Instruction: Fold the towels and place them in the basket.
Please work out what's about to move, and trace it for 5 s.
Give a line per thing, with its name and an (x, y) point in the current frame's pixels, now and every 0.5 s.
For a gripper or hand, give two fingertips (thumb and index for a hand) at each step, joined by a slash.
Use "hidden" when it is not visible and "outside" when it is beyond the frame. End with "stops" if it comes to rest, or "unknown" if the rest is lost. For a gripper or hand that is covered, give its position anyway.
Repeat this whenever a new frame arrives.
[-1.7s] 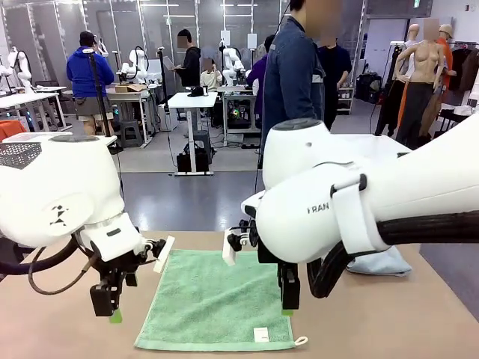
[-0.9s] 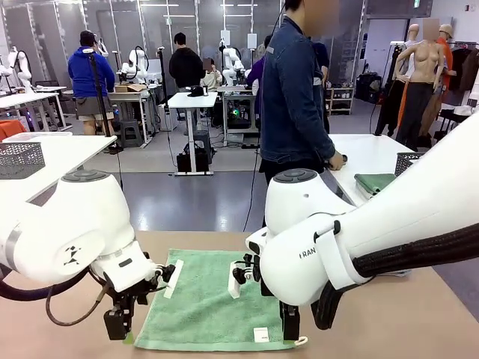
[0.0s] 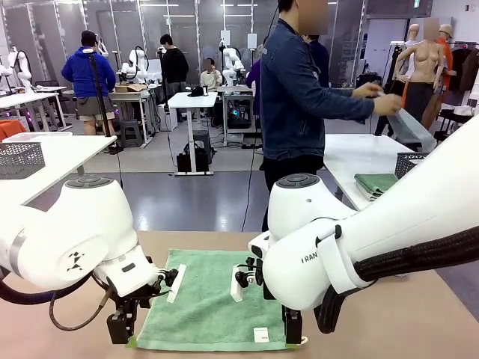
grey-blue towel: (406, 126) (369, 151) (358, 160) (362, 158) (362, 159) (357, 159) (343, 153) (335, 147) (335, 150) (337, 155) (337, 155)
hand on the left: (400, 100)/(400, 108) (354, 143)/(352, 151) (357, 152)/(354, 160) (385, 147)/(382, 154) (374, 156)/(377, 163) (363, 162)/(369, 168) (351, 158)/(357, 163) (337, 154)/(338, 160) (307, 173)/(301, 179) (285, 200)/(275, 206) (290, 200)/(283, 207)
hand on the right: (378, 90)/(382, 93) outside outside (365, 129)/(367, 134) (358, 137)/(360, 142) (353, 142)/(356, 147) outside (332, 131)/(337, 131) (335, 141)/(345, 140) (339, 156)/(351, 154) (340, 159)/(352, 156)
robot's left gripper: (132, 348)/(147, 311) (131, 357)/(146, 319) outside/(151, 326) outside/(154, 327) outside/(154, 331) outside/(156, 330) (147, 356)/(156, 331) (149, 350)/(154, 338) (150, 346)/(152, 340) (151, 343)/(151, 341) (152, 339)/(152, 338)
robot's right gripper: (287, 311)/(289, 347) (287, 319)/(290, 357) (286, 330)/outside (284, 332)/outside (285, 337)/outside (284, 335)/outside (284, 335)/(286, 356) (284, 341)/(285, 351) (284, 343)/(284, 346) (284, 343)/(284, 345) (284, 339)/(284, 340)

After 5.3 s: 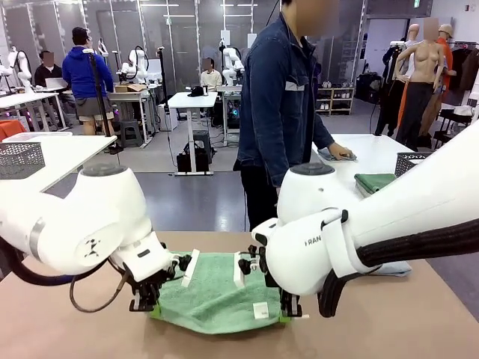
light green towel: (219, 292) (218, 280) (218, 280) (218, 279) (218, 275) (218, 271) stops
grey-blue towel: (337, 155) (338, 148) (348, 145) (358, 143) hidden (385, 184) (386, 185) (386, 185) (386, 185) (386, 184) (385, 181)
hand on the left: outside outside outside (364, 138)/(362, 146) outside (392, 191)/(391, 202) (375, 195)/(371, 204) (344, 200)/(338, 207) outside (373, 190)/(367, 199) (393, 190)/(389, 200)
robot's left gripper: (157, 316)/(157, 315) (159, 287)/(159, 286) (160, 283)/(160, 282) (161, 277)/(161, 276) (166, 253)/(166, 252) (170, 244)/(170, 243) (171, 248)/(171, 247) (174, 248)/(174, 247) (172, 250)/(174, 243) (170, 242)/(174, 226) (163, 216)/(168, 199)
robot's right gripper: (284, 320)/(284, 321) (278, 286)/(278, 288) (277, 283)/(277, 285) (273, 277)/(273, 278) (262, 254)/(262, 255) (267, 247)/(267, 248) (272, 253)/(272, 254) (270, 252)/(270, 253) (270, 250)/(269, 256) (274, 236)/(271, 253) (297, 220)/(290, 233)

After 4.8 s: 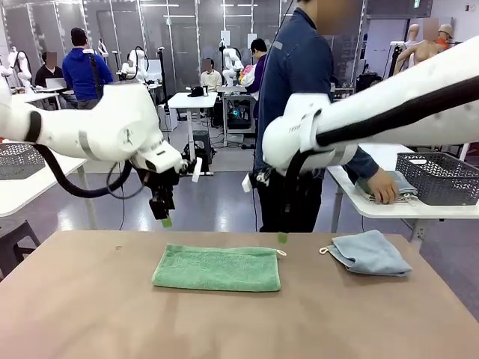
dark plastic basket: (440, 178) (440, 178) (439, 178) (420, 168) (391, 159) (380, 155) hidden hidden hidden (376, 153) (376, 153)
hand on the left: (397, 191)/(393, 202) (388, 188)/(382, 198) (379, 193)/(375, 201) outside outside outside outside outside outside outside outside
robot's left gripper: (168, 227)/(172, 210) (151, 208)/(157, 191) (130, 208)/(137, 192) (121, 203)/(129, 188) (114, 201)/(123, 187) stops
robot's right gripper: (284, 226)/(281, 241) (316, 217)/(301, 226) (318, 231)/(293, 225) (312, 233)/(286, 222) (312, 234)/(286, 223) (311, 231)/(285, 219) (302, 236)/(275, 222) (302, 246)/(273, 235) (282, 259)/(253, 252) (284, 263)/(256, 258) (284, 267)/(258, 264)

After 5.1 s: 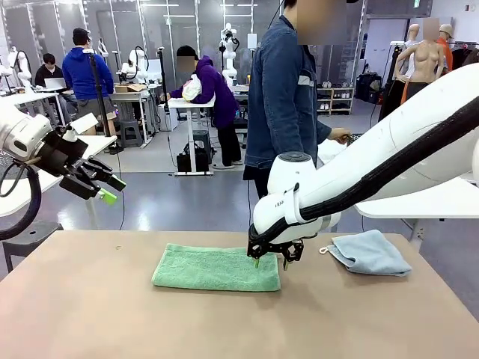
light green towel: (218, 268) (218, 268) (220, 268) (224, 268) (228, 268) (232, 268) (235, 267) (239, 266) (235, 267) (230, 268) (225, 269)
hand on the left: outside outside outside outside (252, 209)/(247, 216) (248, 205)/(243, 212) (241, 199)/(236, 205) (234, 192)/(230, 198) (216, 193)/(213, 199) (196, 197)/(193, 203) (175, 200)/(173, 206)
hand on the right: (344, 142)/(351, 137) (342, 143)/(350, 137) (341, 143)/(349, 137) outside outside outside outside (314, 197)/(318, 201) outside outside outside
robot's right gripper: (284, 268)/(258, 265) (283, 270)/(257, 267) (279, 273)/(259, 270) (271, 271)/(266, 270) (271, 269)/(269, 269) (297, 270)/(296, 270) (297, 248)/(295, 248) (269, 235)/(268, 235) (238, 245)/(236, 245) (221, 247)/(219, 247) (218, 253)/(215, 254)

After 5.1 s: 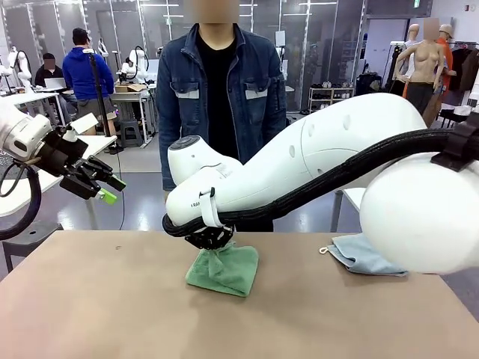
hand on the left: (171, 200)/(169, 206) outside outside (234, 211)/(230, 219) (238, 213)/(235, 222) (225, 215)/(221, 223) (215, 217)/(211, 225) (207, 219)/(203, 228) stops
hand on the right: outside (280, 218)/(285, 221) (296, 221)/(300, 227) (312, 223)/(316, 230) (316, 223)/(320, 230) (313, 221)/(317, 227) outside outside (287, 224)/(290, 230) (287, 224)/(291, 230) (290, 224)/(294, 231)
robot's right gripper: (218, 254)/(213, 254) (220, 251)/(204, 251) (238, 233)/(213, 230) (283, 247)/(257, 238) (294, 254)/(267, 244) (294, 254)/(267, 244) (294, 254)/(267, 244) (297, 248)/(270, 238) (323, 217)/(295, 207) (320, 220)/(292, 211) (273, 251)/(247, 241)

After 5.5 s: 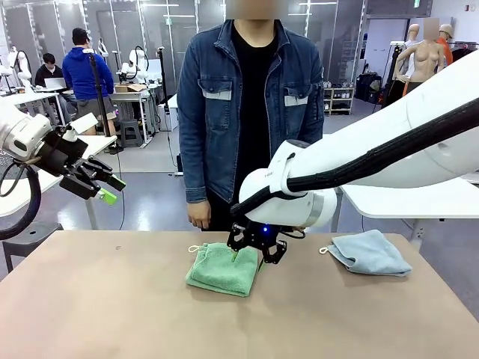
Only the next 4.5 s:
light green towel: (224, 269) (224, 269) (224, 269) (223, 269) (223, 268) (222, 268) (230, 264) (269, 244) (313, 230) (332, 225)
robot's right gripper: (259, 269)/(234, 258) (257, 276)/(233, 267) (257, 277)/(237, 269) (248, 274)/(244, 273) (247, 271)/(246, 270) (248, 270)/(246, 269) (247, 264)/(246, 263) (283, 230)/(282, 230) (323, 214)/(321, 214) (347, 210)/(345, 210)

